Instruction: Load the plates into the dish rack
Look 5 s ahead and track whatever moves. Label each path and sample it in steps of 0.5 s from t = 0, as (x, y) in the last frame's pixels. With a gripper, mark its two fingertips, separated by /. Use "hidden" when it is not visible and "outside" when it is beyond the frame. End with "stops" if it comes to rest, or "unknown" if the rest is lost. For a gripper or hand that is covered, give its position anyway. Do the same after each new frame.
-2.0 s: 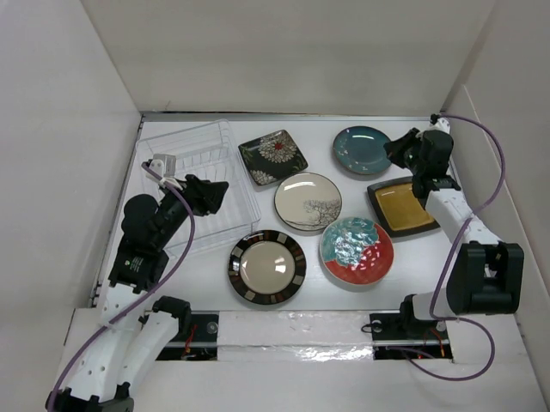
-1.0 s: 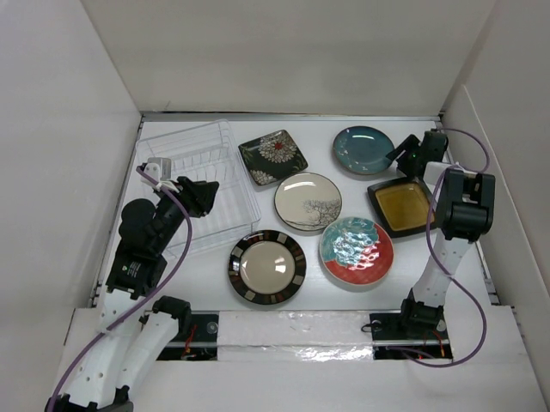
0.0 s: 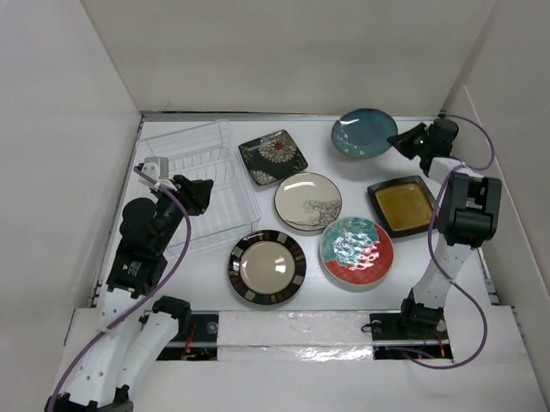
teal round plate: (364, 133) (266, 98) (240, 123) (234, 131) (229, 142) (224, 151) stops
cream plate with tree drawing: (308, 202) (308, 202) (308, 202) (308, 202) (308, 202) (308, 202) (308, 202) (308, 202) (308, 202) (307, 201) (315, 190)
robot's left gripper: (202, 180)/(211, 180) (198, 177)/(205, 174) (188, 180)/(197, 174) (187, 179)/(198, 174) (182, 181)/(192, 175) (181, 182)/(191, 176) (177, 182)/(187, 176) (190, 177)/(193, 176) (196, 178)/(205, 175) stops
robot's right gripper: (387, 138)/(387, 138) (299, 92)/(300, 92) (261, 113)/(262, 113) (254, 121)/(254, 121) (243, 130)/(243, 130) (224, 148)/(232, 146) (223, 142)/(244, 139) (325, 158)/(330, 158) (334, 191)/(349, 195) (326, 198)/(333, 201) (330, 196)/(330, 196)

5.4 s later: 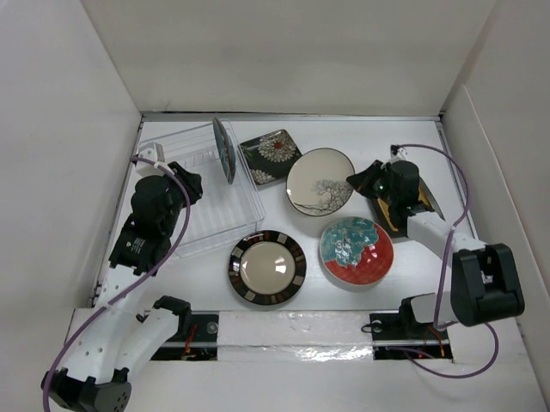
cream plate with tree drawing: (321, 182) (264, 125) (210, 120) (206, 130) (213, 142) (218, 151) stops
beige plate with dark striped rim: (266, 267) (266, 267) (266, 267) (266, 267) (266, 267) (266, 267) (266, 267) (266, 267) (266, 267) (266, 267) (259, 277)
robot's left gripper: (189, 178)/(197, 175) (183, 176)/(190, 173) (162, 175)/(169, 170) (158, 179)/(165, 173) (155, 181)/(161, 175) (130, 183)/(139, 169) (132, 182)/(144, 167) (153, 178)/(160, 172) (164, 173)/(173, 168) stops
robot's right gripper: (346, 178)/(346, 178) (296, 115)/(296, 115) (226, 107)/(226, 107) (221, 125)/(221, 125) (220, 132)/(220, 132) (220, 152)/(220, 152) (199, 153)/(224, 147) (271, 157)/(271, 157) (288, 247)/(305, 239) (289, 252)/(302, 247) (284, 259)/(287, 258)

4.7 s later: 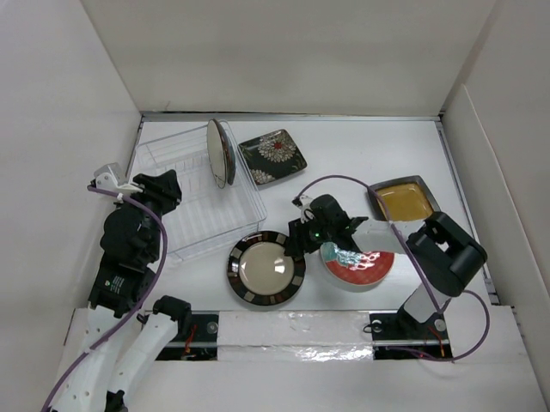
beige plate with dark striped rim: (266, 268) (259, 281) (257, 265) (233, 191) (214, 141) (206, 136) (205, 143) (207, 154) stops
robot's left gripper: (163, 175)/(172, 170) (162, 175)/(173, 170) (165, 173)/(176, 168) (160, 162)/(172, 156) (144, 162)/(156, 156) (145, 166)/(157, 160) (148, 165)/(160, 159) (151, 166)/(162, 160) (157, 165)/(169, 159) (164, 162)/(172, 159) (169, 162)/(177, 159)
robot's right gripper: (284, 255)/(292, 251) (283, 267)/(283, 267) (290, 254)/(290, 254) (263, 170)/(263, 170) (245, 132)/(245, 132) (222, 129)/(222, 129) (220, 137)/(220, 137) (213, 156)/(217, 155) (204, 145)/(230, 141) (293, 143)/(298, 145) (287, 171)/(296, 179)

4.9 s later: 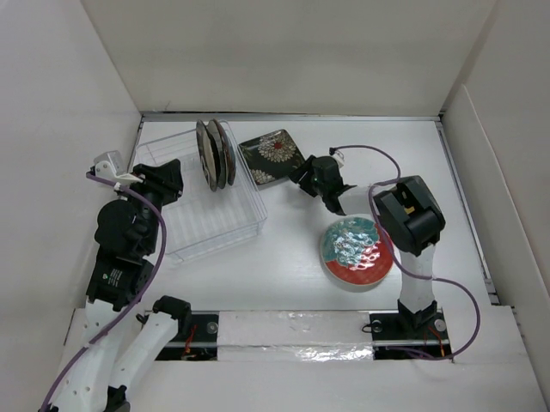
black square floral plate: (272, 158) (271, 156) (271, 158) (276, 146) (265, 117) (199, 110) (188, 144) (195, 148) (198, 139) (192, 147) (186, 161)
robot's left gripper: (169, 162)/(177, 159) (170, 162)/(178, 158) (168, 162)/(176, 159) (168, 162)/(176, 159) (169, 162)/(178, 158) (159, 166)/(178, 157) (151, 167)/(171, 155) (154, 169)/(173, 157) (159, 168)/(178, 157) (164, 168)/(183, 158) (175, 169)/(195, 156)
robot's right gripper: (291, 174)/(300, 181) (280, 167)/(286, 175) (285, 173)/(285, 173) (310, 163)/(311, 163) (286, 128)/(286, 128) (225, 119)/(225, 119) (211, 143)/(211, 143) (212, 145)/(212, 145) (211, 141)/(211, 141) (208, 147)/(209, 147) (191, 177)/(204, 174)

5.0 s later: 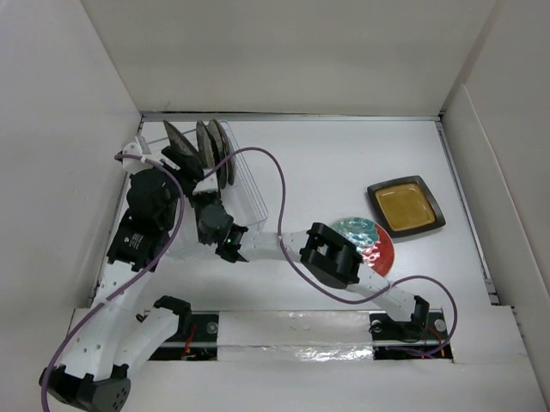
black square floral plate: (186, 161) (198, 182) (212, 196) (214, 196) (214, 195) (200, 183) (201, 153) (196, 139) (194, 149) (195, 156) (197, 157)
robot's left gripper: (175, 169)/(195, 156) (176, 170)/(199, 156) (181, 182)/(201, 170) (205, 186)/(224, 180) (214, 181)/(218, 180) (201, 164)/(204, 162) (204, 138)/(208, 137) (196, 122)/(199, 121) (196, 135)/(199, 133) (193, 139)/(196, 138) (189, 139)/(204, 131)
robot's right gripper: (193, 174)/(204, 172) (190, 180)/(203, 176) (218, 185)/(247, 178) (258, 170)/(281, 167) (270, 181)/(292, 179) (271, 181)/(293, 179) (272, 183)/(294, 182) (276, 187)/(298, 185) (276, 187)/(298, 185) (276, 187)/(298, 185) (302, 181)/(306, 181)

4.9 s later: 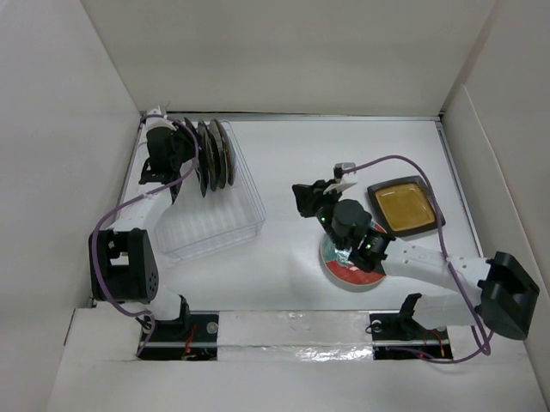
teal round plate: (225, 153) (225, 153) (225, 153) (225, 153) (225, 153) (225, 153) (225, 153) (225, 153) (232, 141) (243, 139) (247, 148)
cream plate with tree drawing: (217, 154) (217, 154) (217, 154) (217, 154) (217, 154) (217, 154) (217, 154) (217, 154) (225, 143) (237, 141) (241, 151)
beige plate with dark striped rim: (207, 156) (207, 156) (207, 156) (207, 156) (207, 156) (207, 156) (207, 156) (207, 156) (216, 146) (228, 144) (234, 155)
black square floral plate: (197, 157) (197, 157) (197, 157) (197, 157) (197, 157) (197, 157) (197, 157) (197, 157) (205, 149) (217, 149) (223, 159)
red and teal plate: (357, 251) (357, 251) (357, 251) (357, 251) (325, 239) (317, 234) (322, 233) (323, 233) (322, 232) (325, 214) (297, 182)
white wire dish rack: (201, 191) (201, 191) (201, 191) (201, 191) (201, 191) (201, 191) (201, 191) (201, 191) (217, 182) (234, 180) (238, 191)
robot's left gripper: (191, 140)/(199, 135) (177, 131)/(198, 118) (184, 124)/(199, 114) (211, 161)/(230, 162) (203, 160)/(222, 158) (173, 170)/(192, 155) (131, 167)/(136, 160) (134, 186)/(145, 175) (157, 190)/(160, 188) (187, 188)/(190, 187) (188, 205)/(199, 199)
robot's right gripper: (295, 183)/(296, 183) (358, 189)/(376, 199) (380, 228)/(393, 245) (386, 238)/(398, 257) (351, 242)/(356, 248) (343, 239)/(344, 241) (351, 233)/(352, 233) (350, 234)/(350, 234) (349, 231)/(350, 231) (354, 217)/(355, 217) (331, 173)/(332, 173)

